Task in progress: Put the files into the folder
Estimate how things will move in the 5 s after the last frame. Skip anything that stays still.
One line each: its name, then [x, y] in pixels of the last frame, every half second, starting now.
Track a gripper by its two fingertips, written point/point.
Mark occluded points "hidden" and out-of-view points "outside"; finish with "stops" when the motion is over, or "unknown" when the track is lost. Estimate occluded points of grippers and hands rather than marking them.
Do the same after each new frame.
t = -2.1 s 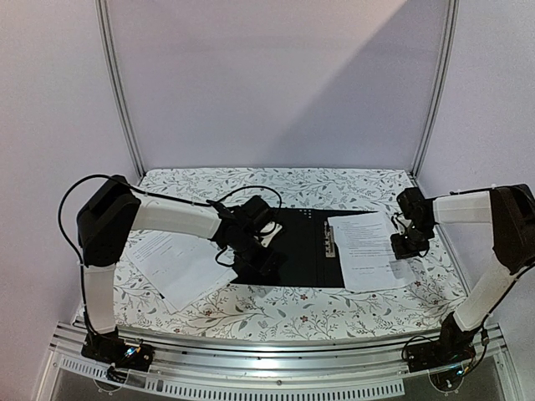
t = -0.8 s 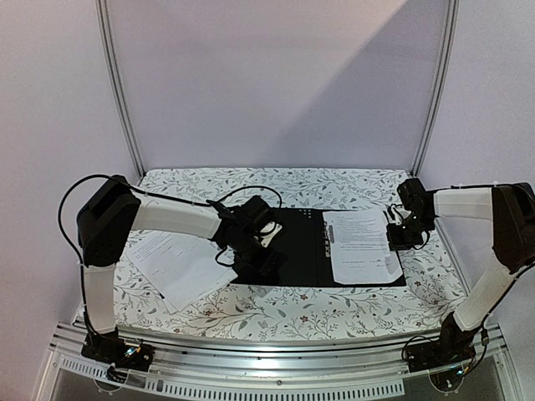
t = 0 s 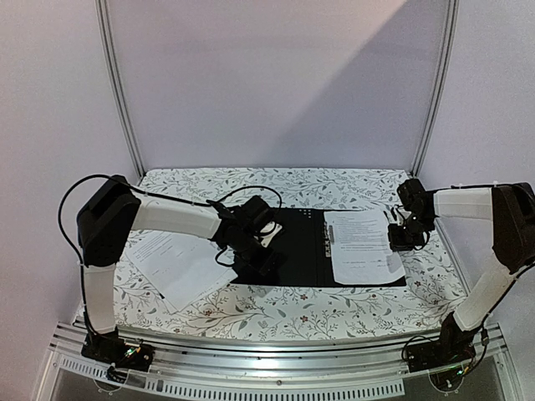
robot's left gripper: [262, 263]/[274, 270] [262, 263]/[274, 270] [262, 263]/[274, 270] [257, 262]/[270, 271] [187, 235]/[208, 234] [142, 243]/[161, 233] [125, 257]/[143, 245] [131, 263]/[148, 251] [134, 262]/[151, 251] stops
robot's right gripper: [394, 249]/[395, 249] [394, 250]/[395, 250] [389, 246]/[406, 247] [387, 237]/[404, 237] [339, 223]/[355, 221] [254, 231]/[269, 228] [233, 246]/[247, 248] [221, 260]/[233, 263] [218, 260]/[228, 264] [216, 258]/[224, 261] [228, 263]/[229, 264]

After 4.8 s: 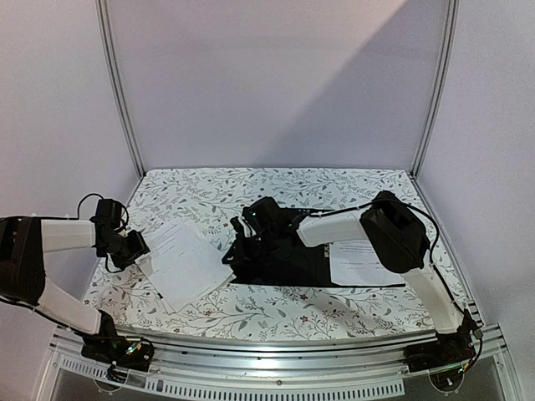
white sheet with sparse text: [179, 262] [181, 262] [184, 261] [191, 257] [195, 254] [197, 253] [197, 251] [197, 250] [203, 249] [209, 249] [215, 242]
robot's left gripper: [135, 260]/[149, 250] [135, 260]/[149, 250] [136, 259]/[150, 250] [137, 259]/[152, 249] [152, 252]/[166, 240] [167, 275]/[179, 259] [180, 272]/[188, 255] [187, 280]/[194, 261] [190, 268]/[193, 252] [190, 257]/[195, 247] [196, 238]/[196, 238]
robot's right gripper: [224, 262]/[225, 262] [230, 263]/[231, 263] [232, 261]/[233, 261] [240, 258]/[240, 258] [242, 251]/[243, 252] [233, 230]/[233, 230] [232, 223]/[232, 224] [233, 225]/[233, 225] [243, 243]/[243, 244] [250, 248]/[250, 248] [250, 253]/[255, 258]

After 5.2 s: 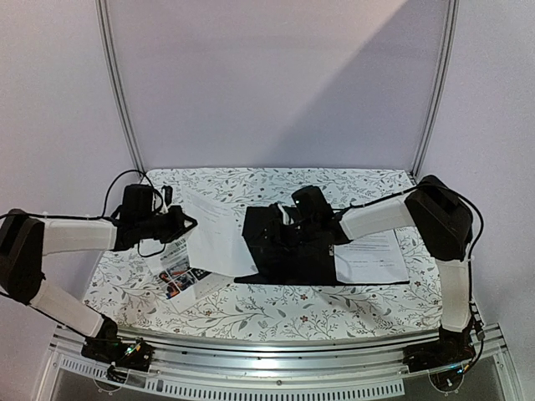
white sheet with sparse text: [217, 236] [238, 209] [230, 213] [229, 216] [235, 219] [237, 220] [237, 221] [239, 223] [288, 217] [351, 221] [364, 237]
robot's left gripper: [197, 222]/[197, 222] [217, 205]/[217, 205] [218, 209]/[218, 209] [219, 205]/[219, 205] [225, 210]/[225, 210] [225, 210]/[225, 210] [222, 212]/[222, 212] [217, 221]/[225, 221] [237, 216]/[251, 214] [255, 242]/[269, 241] [252, 249]/[265, 248]
robot's right gripper: [251, 243]/[262, 250] [271, 223]/[283, 225] [274, 215]/[277, 217] [271, 211]/[275, 215] [264, 208]/[265, 215] [261, 213]/[261, 219] [264, 223]/[264, 227] [270, 218]/[270, 218] [315, 198]/[315, 198] [377, 201]/[378, 202] [388, 226]/[389, 226]

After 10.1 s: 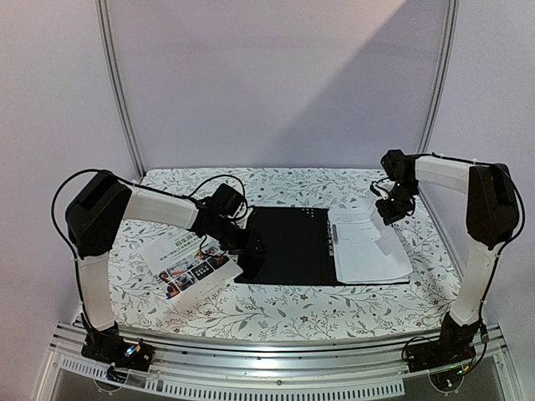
robot's left gripper: [253, 252]/[265, 252] [254, 252]/[265, 252] [254, 252]/[265, 251] [248, 240]/[263, 242] [174, 209]/[197, 205] [135, 252]/[157, 243] [138, 261]/[157, 251] [143, 262]/[161, 251] [146, 260]/[162, 250] stops
robot's right gripper: [386, 223]/[387, 223] [385, 224]/[386, 224] [382, 225]/[396, 221] [380, 218]/[398, 215] [318, 211]/[335, 207] [240, 237]/[255, 230] [232, 259]/[246, 255] [224, 265]/[235, 263] [219, 265]/[227, 265] stops

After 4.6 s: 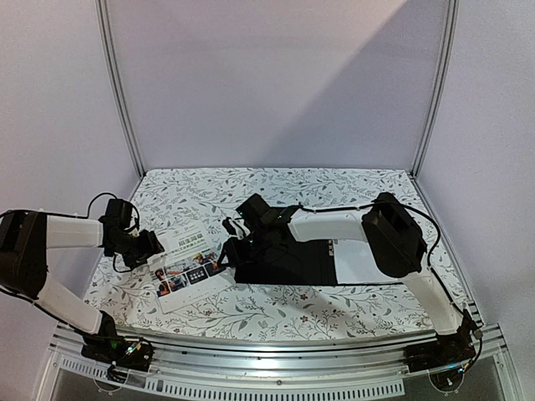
black folder: [320, 246] [320, 246] [320, 246] [320, 246] [320, 246] [320, 246] [320, 246] [320, 246] [318, 246] [301, 251] [300, 251]
white sheet with sparse text: [366, 246] [366, 246] [366, 246] [366, 246] [366, 246] [366, 246] [366, 246] [366, 246] [364, 247] [347, 253] [345, 254]
flyer with colour photos: [186, 265] [187, 265] [185, 266] [189, 264] [203, 244] [267, 207] [344, 176] [369, 180] [374, 193] [364, 195] [357, 235]
robot's left gripper: [147, 260]/[164, 249] [150, 260]/[165, 249] [151, 259]/[166, 248] [153, 260]/[167, 249] [145, 242]/[160, 231] [194, 209]/[212, 203] [268, 238]/[284, 239] [267, 251]/[282, 253] [260, 253]/[275, 253] [240, 255]/[254, 253] [240, 255]/[254, 253]
robot's right gripper: [219, 266]/[231, 266] [216, 269]/[227, 270] [212, 268]/[217, 269] [215, 272]/[216, 272] [222, 259]/[222, 259] [296, 208]/[296, 208] [369, 180]/[370, 180] [394, 193]/[394, 193] [391, 195]/[392, 195] [384, 197]/[384, 197] [377, 234]/[377, 234]

